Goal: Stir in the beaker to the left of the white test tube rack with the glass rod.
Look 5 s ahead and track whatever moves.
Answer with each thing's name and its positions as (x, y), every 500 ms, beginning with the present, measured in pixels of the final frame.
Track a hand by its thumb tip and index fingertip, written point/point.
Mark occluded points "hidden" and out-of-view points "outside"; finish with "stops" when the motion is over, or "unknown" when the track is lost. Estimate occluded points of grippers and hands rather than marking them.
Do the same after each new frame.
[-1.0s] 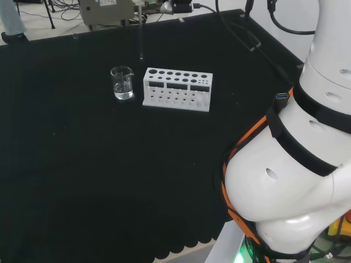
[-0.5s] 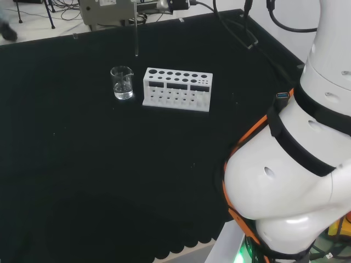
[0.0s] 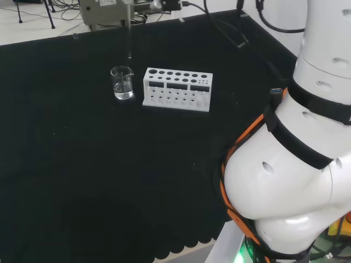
glass rod: (129, 26) (117, 31) (118, 36) (121, 43) (123, 51) (127, 57) (114, 59) (116, 59) (124, 56) (123, 55) (117, 54)
robot hand: (130, 1)/(126, 0) (119, 5)/(114, 4) (120, 11)/(115, 9) (122, 19)/(117, 17) (125, 27)/(119, 26) (128, 35)/(123, 33) (114, 36)/(108, 34) (117, 36)/(111, 35) (126, 33)/(120, 31) (124, 31)/(119, 29) (118, 31)/(112, 29)

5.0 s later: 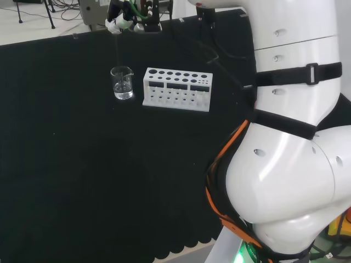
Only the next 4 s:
glass rod: (117, 54) (123, 53) (127, 52) (114, 55) (118, 54) (125, 55) (120, 59) (118, 51) (124, 51)
robot hand: (118, 31)/(112, 29) (124, 30)/(119, 28) (129, 28)/(123, 27) (115, 31)/(109, 30) (118, 31)/(112, 29) (126, 32)/(121, 30) (121, 36)/(115, 34) (118, 27)/(113, 26) (124, 27)/(119, 25)

